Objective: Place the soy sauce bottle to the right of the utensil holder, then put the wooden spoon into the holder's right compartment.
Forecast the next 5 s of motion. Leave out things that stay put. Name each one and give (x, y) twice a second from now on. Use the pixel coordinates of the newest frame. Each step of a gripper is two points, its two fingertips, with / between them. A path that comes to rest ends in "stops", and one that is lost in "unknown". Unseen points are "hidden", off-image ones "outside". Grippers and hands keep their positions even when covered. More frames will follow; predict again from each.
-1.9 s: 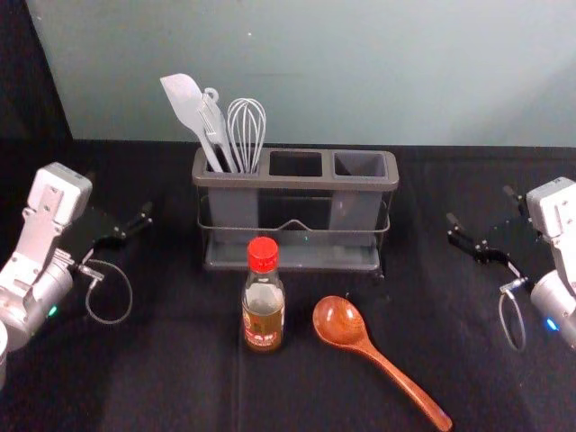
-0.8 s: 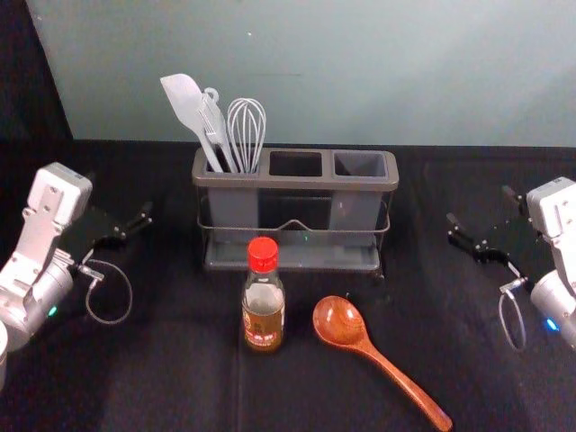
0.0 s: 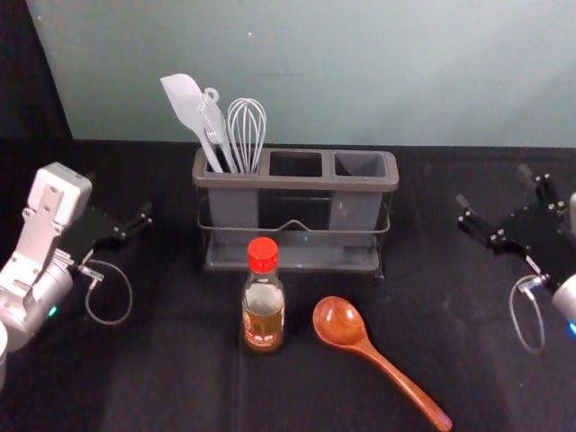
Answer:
robot's right gripper: (460, 202)/(516, 172) (451, 225)/(507, 191) (399, 269)/(442, 220) (323, 285)/(356, 232) (272, 283)/(303, 229) (250, 284)/(279, 229) (238, 283)/(268, 229) (233, 282)/(263, 228) (235, 277)/(260, 231) (243, 264)/(255, 243) (242, 263)/(253, 242)

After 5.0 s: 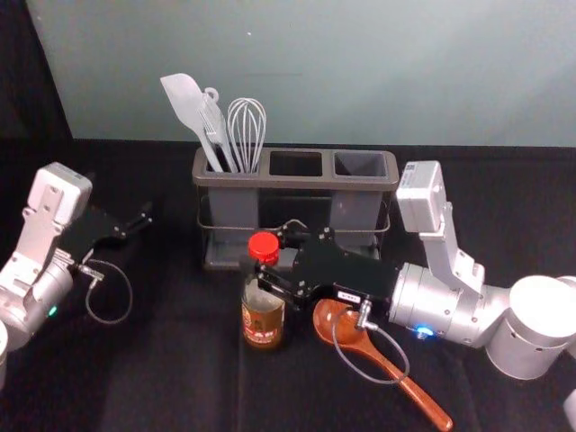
soy sauce bottle with red cap: (263, 293) (290, 295) (341, 300) (404, 295) (449, 283) (461, 264) (458, 241) (454, 221) (446, 215) (440, 213) (434, 213)
robot's right gripper: (242, 263)/(253, 242) (260, 262)/(272, 238) (323, 273)/(337, 249) (392, 260)/(408, 239) (450, 250)/(467, 232) (471, 223)/(489, 207) (458, 202)/(476, 188) (451, 183)/(468, 171) (443, 177)/(460, 165) (436, 173)/(453, 162) (430, 175)/(447, 164)

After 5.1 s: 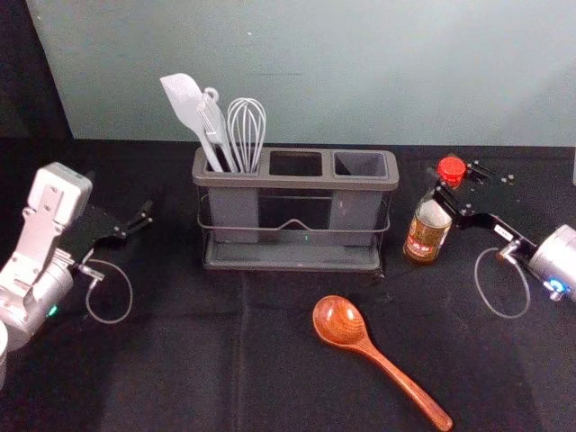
robot's right gripper: (429, 176)/(445, 165) (427, 177)/(446, 164) (418, 184)/(456, 157) (417, 182)/(460, 151) (428, 173)/(476, 139) (436, 184)/(485, 144) (427, 209)/(475, 163) (387, 262)/(426, 213) (351, 295)/(391, 256) (328, 323)/(366, 284) (315, 334)/(351, 296)

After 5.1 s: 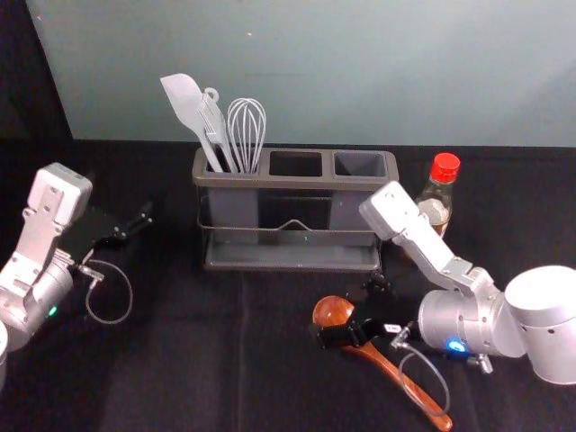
wooden spoon: (373, 355) (373, 355) (372, 355) (372, 355) (372, 354) (372, 353) (372, 352) (370, 351) (361, 322) (350, 286) (358, 231)
robot's right gripper: (314, 335)/(349, 296) (312, 337)/(347, 297) (312, 339)/(346, 300) (308, 341)/(342, 300) (308, 341)/(342, 301) (310, 337)/(339, 303) (310, 337)/(339, 304) (310, 338)/(338, 304) (301, 303)/(332, 266) (296, 267)/(330, 225) (302, 225)/(341, 179)

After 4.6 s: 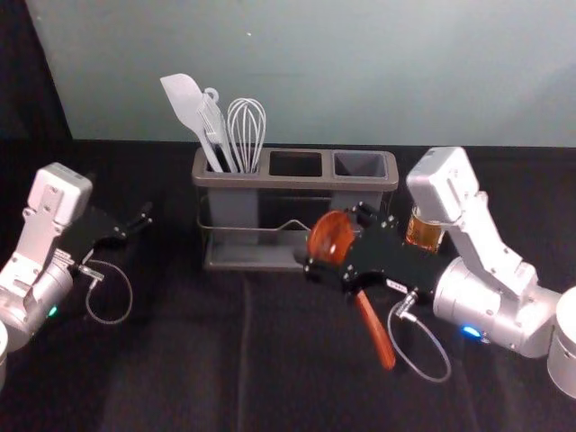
wooden spoon: (347, 279) (361, 219) (375, 159) (387, 103) (386, 72) (375, 63) (368, 83) (366, 116) (364, 149) (363, 164) (355, 160)
robot's right gripper: (297, 258)/(332, 216) (306, 214)/(346, 167) (325, 143)/(369, 98) (347, 66)/(394, 26) (347, 29)/outside (339, 20)/outside (328, 52)/(369, 23) (330, 105)/(368, 78) (331, 126)/(369, 99) (335, 132)/(373, 106) (334, 134)/(374, 105)

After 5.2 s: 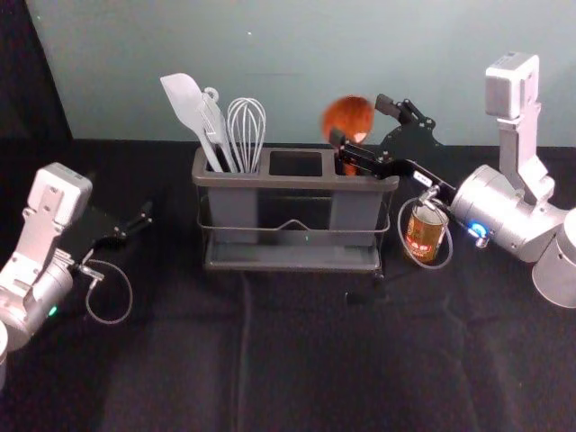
robot's right gripper: (332, 136)/(377, 104) (332, 136)/(377, 104) (344, 125)/(392, 94) (392, 142)/(447, 113) (432, 209)/(493, 183) (449, 246)/(511, 225) (453, 259)/(513, 242) stops

